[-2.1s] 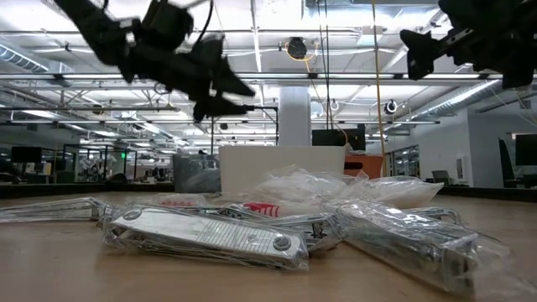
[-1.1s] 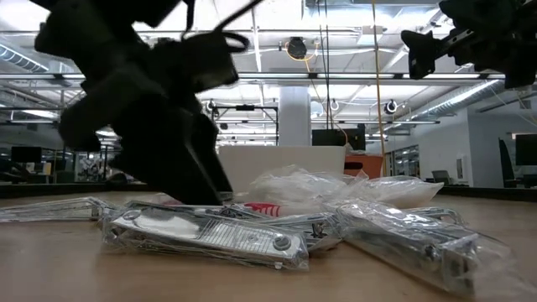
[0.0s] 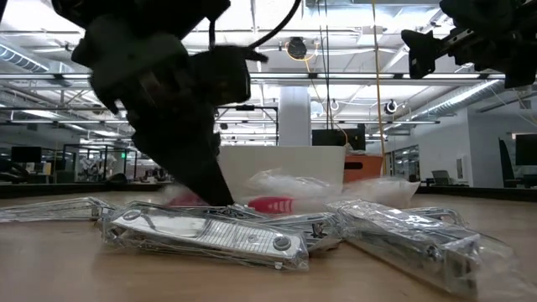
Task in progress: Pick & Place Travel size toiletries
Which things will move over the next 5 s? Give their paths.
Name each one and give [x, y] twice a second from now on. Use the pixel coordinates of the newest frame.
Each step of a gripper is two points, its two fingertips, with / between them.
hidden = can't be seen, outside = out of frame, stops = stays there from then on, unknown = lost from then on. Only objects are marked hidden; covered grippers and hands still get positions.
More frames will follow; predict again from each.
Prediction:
red toiletry in clear wrapper: [228, 202] [215, 169] [201, 136] [190, 110] hidden hidden hidden hidden hidden hidden hidden
bag of white floss picks: [377, 193] [377, 193] [378, 193] [378, 193] [378, 193] [378, 193] [378, 193] [380, 193] [381, 194] [384, 192] [375, 150]
robot's left gripper: [236, 209]/[235, 207] [233, 56]/[232, 53] [205, 56]/[207, 56] [201, 130]/[203, 130] [189, 157]/[206, 157] [230, 135]/[248, 125] [243, 101]/[258, 87] [251, 68]/[264, 53] [179, 53]/[191, 41] [151, 103]/[167, 94] [150, 106]/[166, 97]
robot's right gripper: [440, 19]/[403, 43] [439, 19]/[403, 44] [431, 23]/[399, 47] [431, 29]/[399, 53] [431, 30]/[399, 54] [399, 112]/[381, 123] [395, 168]/[373, 168] [392, 188]/[371, 189] [393, 206]/[374, 203] [390, 206]/[381, 206] [379, 161]/[379, 161]

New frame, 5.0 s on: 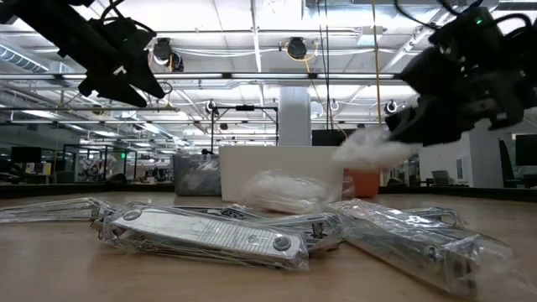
bag of white floss picks: [375, 150] [332, 101] [298, 105] [281, 134] hidden hidden hidden hidden hidden hidden hidden
bag of white floss picks: [288, 193] [288, 193] [288, 193] [288, 193] [288, 193] [288, 193] [288, 193] [289, 193] [290, 194] [290, 192] [289, 157]
robot's left gripper: [150, 106]/[166, 97] [150, 106]/[167, 97] [154, 102]/[171, 91] [154, 102]/[171, 92] [154, 102]/[171, 91] [213, 78]/[216, 56] [277, 132]/[286, 115] [258, 176]/[276, 168] [256, 182]/[275, 170] [263, 210]/[285, 200] [279, 177]/[279, 177]
robot's right gripper: [379, 161]/[379, 161] [356, 83]/[356, 83] [297, 102]/[297, 102] [294, 137]/[295, 137] [292, 135]/[297, 136] [313, 59]/[310, 73] [366, 24]/[357, 36] [398, 30]/[385, 41] [400, 56]/[390, 64] [402, 63]/[391, 70] [402, 61]/[392, 69]

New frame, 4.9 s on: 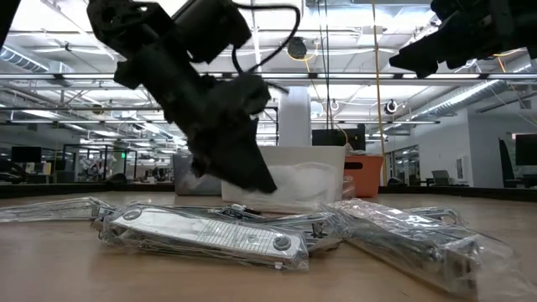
bag of white floss picks: [287, 187] [296, 38] [284, 42] [279, 101] [275, 140] [274, 146] hidden hidden hidden hidden hidden
wrapped silver nail clipper: [52, 211] [52, 211] [52, 211] [52, 211] [52, 211] [52, 211] [52, 211] [52, 211] [52, 211] [61, 210] [112, 172]
robot's left gripper: [272, 196]/[277, 192] [284, 41]/[284, 41] [273, 46]/[273, 46] [273, 110]/[273, 110] [270, 135]/[271, 135] [263, 136]/[277, 131] [262, 75]/[274, 65] [205, 79]/[200, 50] [85, 175]/[66, 168] [67, 234]/[44, 244] [119, 211]/[118, 213]
robot's right gripper: [402, 62]/[391, 70] [405, 58]/[395, 67] [410, 74]/[399, 84] [409, 79]/[398, 88] [409, 83]/[399, 92] [409, 84]/[399, 93] [409, 85]/[399, 93] [410, 87]/[400, 96] [410, 87]/[400, 96] [410, 88]/[400, 97] [414, 77]/[403, 87]

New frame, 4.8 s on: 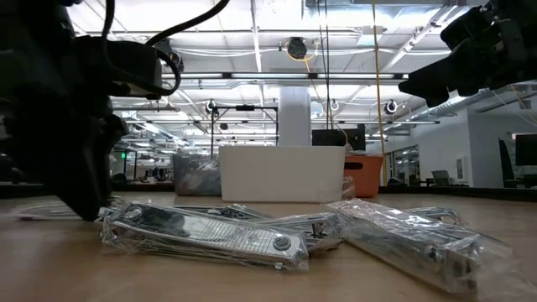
wrapped silver nail clipper: [71, 210] [159, 129] [243, 89] [267, 114] [275, 135] hidden hidden hidden hidden hidden hidden
robot's left gripper: [91, 229]/[83, 233] [180, 137]/[179, 137] [262, 93]/[262, 93] [281, 116]/[281, 116] [289, 130]/[289, 130] [286, 132]/[287, 132] [285, 130]/[288, 131] [299, 86]/[300, 82] [242, 18]/[244, 3] [173, 185]/[169, 186] [167, 196]/[164, 195]
robot's right gripper: [411, 88]/[400, 96] [418, 77]/[407, 86] [426, 80]/[414, 89] [430, 86]/[420, 95] [414, 95]/[409, 102] [414, 96]/[408, 103] stops

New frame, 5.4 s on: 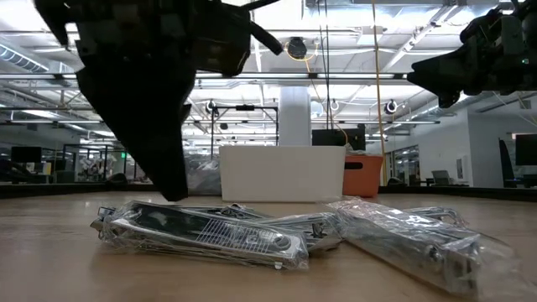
dark metal nail clipper: [200, 214] [200, 214] [200, 214] [247, 133] [294, 51] [296, 85] [277, 131] hidden hidden hidden hidden
robot's left gripper: [186, 201]/[187, 200] [180, 221]/[180, 222] [175, 229]/[173, 233] [217, 194]/[218, 195] [296, 58]/[296, 57] [301, 86]/[301, 85] [277, 134]/[278, 134] [271, 139]/[274, 139] [268, 104]/[267, 103] [190, 115]/[198, 98] [40, 253]/outside

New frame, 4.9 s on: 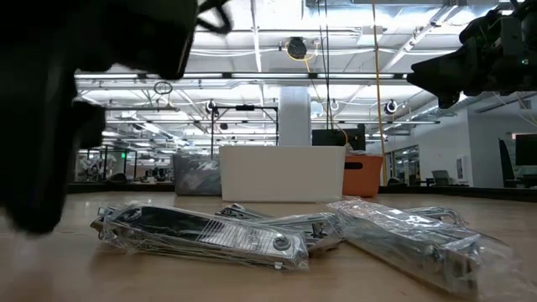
silver nail clipper with loose lever: [151, 225] [151, 225] [158, 224] [171, 222] [189, 203] [210, 163] [268, 101] [294, 86] [284, 128] [286, 148] hidden
small silver nail clipper: [248, 216] [248, 216] [252, 216] [256, 216] [265, 215] [279, 215] stops
wrapped silver nail clipper: [289, 232] [289, 232] [291, 232] [294, 232] [299, 233] [305, 235] stops
large wrapped silver nail clipper: [417, 247] [417, 247] [421, 248] [425, 248] [432, 249] [442, 251] stops
robot's left gripper: [61, 230]/[42, 202] [26, 236]/outside [147, 207]/[103, 221] [174, 263]/[118, 280] [169, 269]/[159, 272] [209, 169]/[203, 168] [291, 44]/[290, 42] [299, 78]/[299, 79] [289, 117]/[289, 118] [287, 154]/[288, 155] [285, 133]/[294, 135]

